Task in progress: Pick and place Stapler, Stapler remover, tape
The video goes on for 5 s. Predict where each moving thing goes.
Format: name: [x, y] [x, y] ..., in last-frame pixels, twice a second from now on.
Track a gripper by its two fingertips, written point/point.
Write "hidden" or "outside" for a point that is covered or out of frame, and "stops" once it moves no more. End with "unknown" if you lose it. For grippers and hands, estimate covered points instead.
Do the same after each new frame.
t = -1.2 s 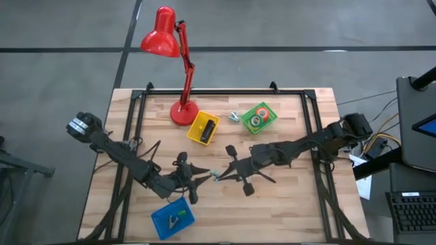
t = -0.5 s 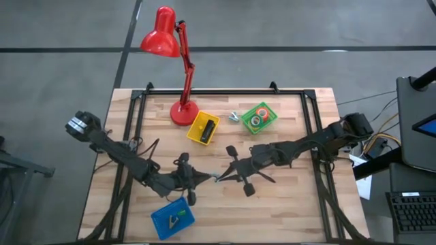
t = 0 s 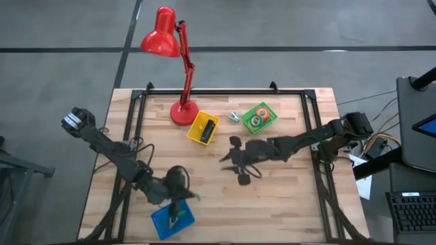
teal staple remover: [197, 197] [173, 220] [178, 213] stops
light blue staple remover: [234, 117] [234, 117] hidden hidden hidden hidden [217, 201] [207, 196] [204, 192] [198, 195] [186, 205]
robot's left gripper: [195, 192]/[195, 192] [168, 219]/[168, 219] [168, 214]/[170, 217] [170, 214]/[171, 220] [170, 214]/[172, 220] [172, 213]/[174, 218] [180, 210]/[180, 216] [193, 194]/[193, 201] [199, 183]/[200, 190] [201, 184]/[202, 188] [200, 192]/[200, 192]
robot's right gripper: [220, 169]/[219, 162] [224, 135]/[225, 130] [226, 126]/[229, 120] [228, 122]/[230, 117] [231, 120]/[231, 119] [226, 130]/[226, 130] [222, 197]/[222, 197] [209, 200]/[209, 200] [207, 195]/[206, 194] [206, 194]/[206, 194] [210, 196]/[208, 192]

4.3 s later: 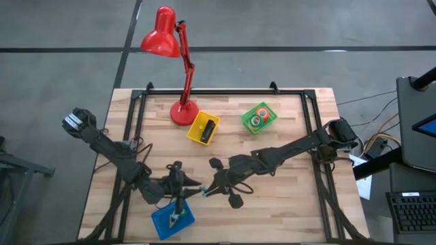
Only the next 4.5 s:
light blue staple remover: [203, 191] [191, 201] [179, 212] [174, 218] stops
robot's left gripper: [200, 183]/[201, 189] [202, 186]/[202, 187] [183, 214]/[183, 214] [171, 213]/[172, 217] [193, 173]/[193, 174] [184, 145]/[184, 145] [172, 146]/[172, 147] stops
robot's right gripper: [206, 194]/[206, 194] [207, 195]/[206, 193] [220, 196]/[217, 189] [222, 190]/[219, 184] [223, 169]/[223, 169] [251, 151]/[251, 151] [266, 150]/[266, 150] [268, 155]/[268, 155] stops

